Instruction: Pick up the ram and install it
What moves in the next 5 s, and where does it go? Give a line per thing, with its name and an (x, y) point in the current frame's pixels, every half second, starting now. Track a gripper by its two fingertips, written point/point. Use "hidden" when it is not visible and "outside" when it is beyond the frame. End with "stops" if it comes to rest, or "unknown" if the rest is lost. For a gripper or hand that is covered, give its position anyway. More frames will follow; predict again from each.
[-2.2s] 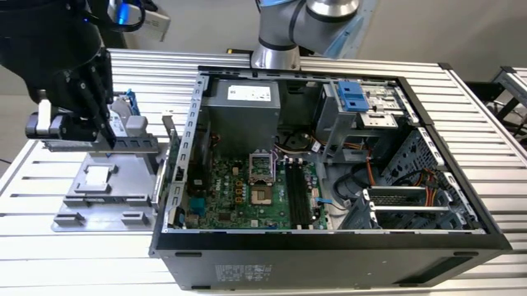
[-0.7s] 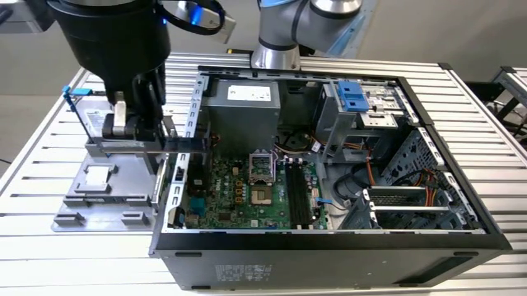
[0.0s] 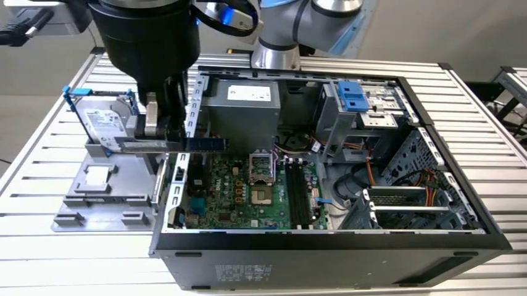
RAM stick: (174, 146) (189, 146) (202, 146) (214, 146) (228, 146) (242, 146) (256, 146) (272, 146) (288, 146) (305, 145) (321, 145)
gripper: (179, 144)/(179, 144) (193, 145)/(193, 145) (207, 145)/(207, 145) (217, 145)/(217, 145) (229, 145)/(229, 145) (244, 145)/(244, 145) (259, 145)/(259, 145) (276, 145)/(276, 145) (293, 146)/(293, 146) (309, 145)/(309, 145) (325, 145)/(325, 145)

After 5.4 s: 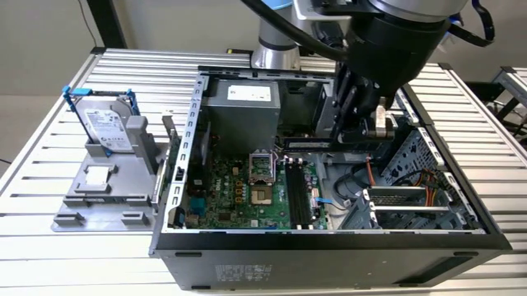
RAM stick: (334, 145) (341, 144) (346, 143) (346, 143) (345, 141) (344, 138) (342, 133) (340, 127) (338, 120) (338, 117) (338, 115)
gripper: (336, 145)/(336, 145) (344, 145)/(344, 145) (349, 144)/(349, 144) (349, 144)/(349, 144) (349, 144)/(349, 144) (348, 141)/(348, 141) (345, 134)/(345, 134) (343, 126)/(343, 126) (340, 120)/(340, 120) (339, 116)/(339, 116) (339, 115)/(339, 115)

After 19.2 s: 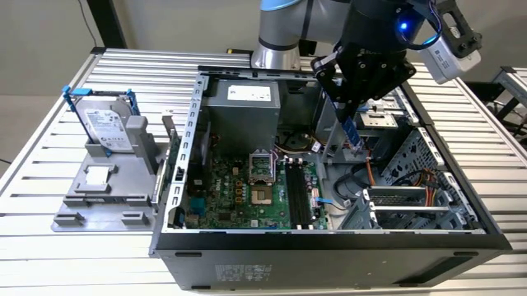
RAM stick: (343, 115) (343, 117) (344, 118) (346, 120) (348, 122) (350, 123) (351, 125) (349, 127) (348, 130) (347, 132) (346, 135)
gripper: (343, 118)/(343, 118) (343, 119)/(343, 119) (343, 121)/(343, 121) (344, 122)/(344, 122) (347, 123)/(347, 123) (349, 124)/(349, 124) (349, 126)/(349, 126) (348, 128)/(348, 128) (347, 131)/(347, 131) (346, 133)/(346, 133) (345, 135)/(345, 135)

